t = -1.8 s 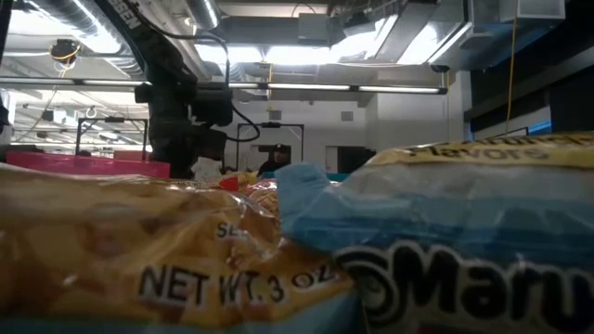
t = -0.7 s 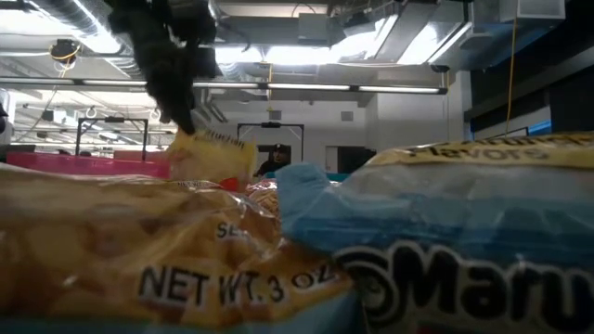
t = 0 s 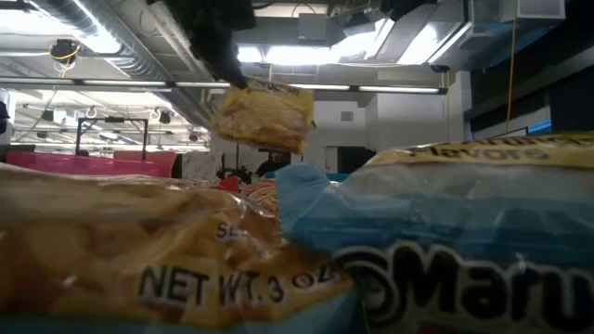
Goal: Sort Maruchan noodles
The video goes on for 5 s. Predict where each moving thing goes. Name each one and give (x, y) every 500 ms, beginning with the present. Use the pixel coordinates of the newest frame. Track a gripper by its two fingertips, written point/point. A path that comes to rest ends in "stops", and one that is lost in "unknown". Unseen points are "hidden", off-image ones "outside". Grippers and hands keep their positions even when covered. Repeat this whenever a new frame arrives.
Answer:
yellow Maruchan noodle packet: (264, 115) (343, 92) (388, 85) (427, 86) (448, 96) (453, 99) (456, 98) (459, 96) (463, 94) stops
robot's left gripper: (244, 87)/(244, 87) (314, 68)/(314, 68) (367, 65)/(367, 65) (394, 80)/(394, 80) (406, 85)/(406, 85) (412, 83)/(412, 83) (413, 82)/(413, 82) (415, 80)/(415, 80) (418, 76)/(418, 76) (418, 76)/(418, 76) (422, 69)/(422, 69)
robot's right gripper: (382, 14)/(391, 20) (406, 7)/(416, 10) (438, 2)/(448, 5) (471, 8)/(479, 14) (471, 11)/(478, 17) (481, 30)/(486, 35) (473, 37)/(475, 46) (469, 50)/(472, 63) (473, 63)/(474, 69) (477, 65)/(478, 66) (478, 65)/(478, 65)

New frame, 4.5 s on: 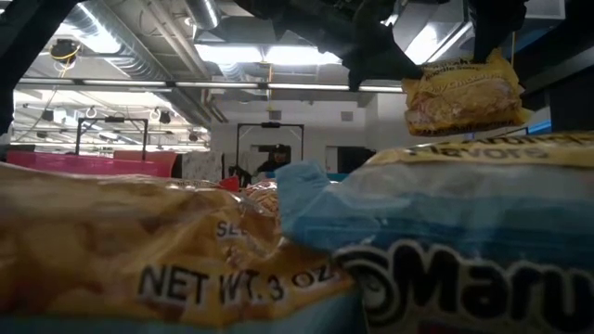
yellow Maruchan noodle packet: (465, 94) (467, 96) (469, 98) (471, 100) (457, 112) (451, 125) (453, 139) (454, 152) (455, 160) hidden hidden
robot's left gripper: (418, 76)/(418, 76) (422, 69)/(422, 69) (413, 75)/(416, 70) (386, 85)/(389, 81) (263, 116)/(264, 113) (228, 113)/(228, 112) (211, 109)/(212, 108) (200, 97)/(200, 96) (190, 90)/(190, 89) (186, 91)/(185, 89) (133, 90)/(133, 89)
robot's right gripper: (477, 65)/(478, 66) (478, 65)/(478, 65) (477, 66)/(477, 66) (478, 66)/(478, 66) (465, 83)/(465, 83) (458, 97)/(458, 97) (462, 111)/(462, 111) (459, 126)/(459, 126) (463, 129)/(465, 127) (474, 132)/(480, 126) (554, 67)/(556, 75)

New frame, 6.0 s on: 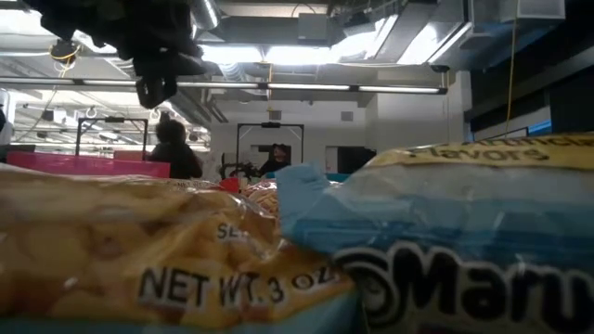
robot's left gripper: (202, 71)/(201, 57) (201, 83)/(201, 69) stops

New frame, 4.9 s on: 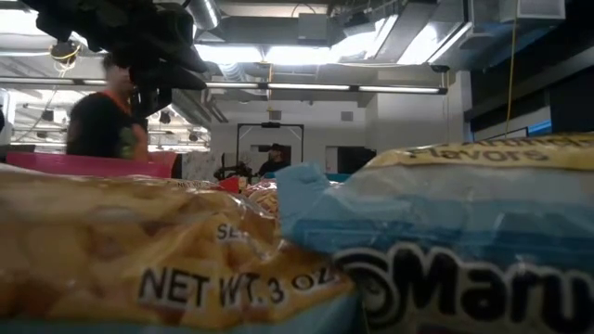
yellow Maruchan noodle packet: hidden hidden hidden hidden (574, 91) (545, 100) (510, 112) (489, 126) (483, 130) (474, 131) (481, 132)
robot's right gripper: outside outside outside outside outside (527, 55)/(527, 55) (499, 94)/(499, 94) (481, 106)/(481, 106) (471, 123)/(471, 123) (463, 135)/(463, 135) (472, 111)/(472, 111)

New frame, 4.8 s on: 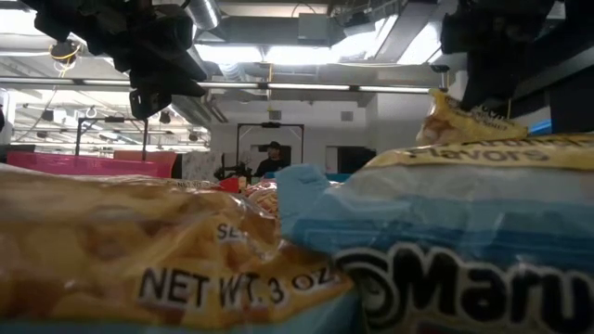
yellow Maruchan noodle packet: (470, 131) (484, 146) (481, 167) hidden hidden hidden hidden hidden hidden hidden hidden
robot's left gripper: (202, 93)/(203, 80) (202, 93)/(202, 80) (199, 90)/(199, 77) (197, 88)/(196, 75) (196, 88)/(196, 75) (196, 88)/(196, 75) (196, 88)/(196, 75) (196, 88)/(195, 75) (194, 87)/(193, 74) stops
robot's right gripper: (462, 110)/(462, 110) (477, 123)/(477, 123) (475, 136)/(475, 139) (481, 9)/(481, 24) outside outside outside outside outside outside outside

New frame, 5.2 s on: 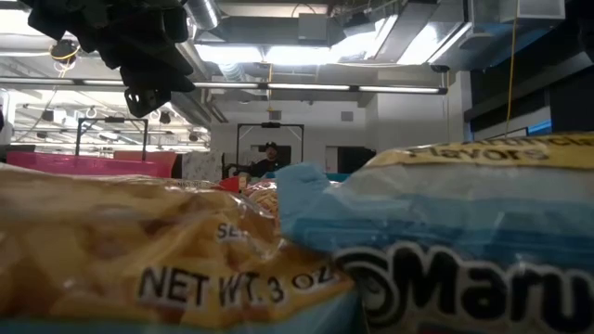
yellow Maruchan noodle packet: hidden hidden hidden (492, 83) (496, 103) (513, 119) (507, 127) (511, 137) (510, 142) stops
robot's right gripper: outside outside outside (475, 49)/(475, 49) (485, 77)/(485, 77) (494, 94)/(494, 94) (494, 113)/(494, 113) (498, 119)/(498, 119) (497, 127)/(499, 127) (477, 88)/(486, 91) (508, 102)/(510, 101)

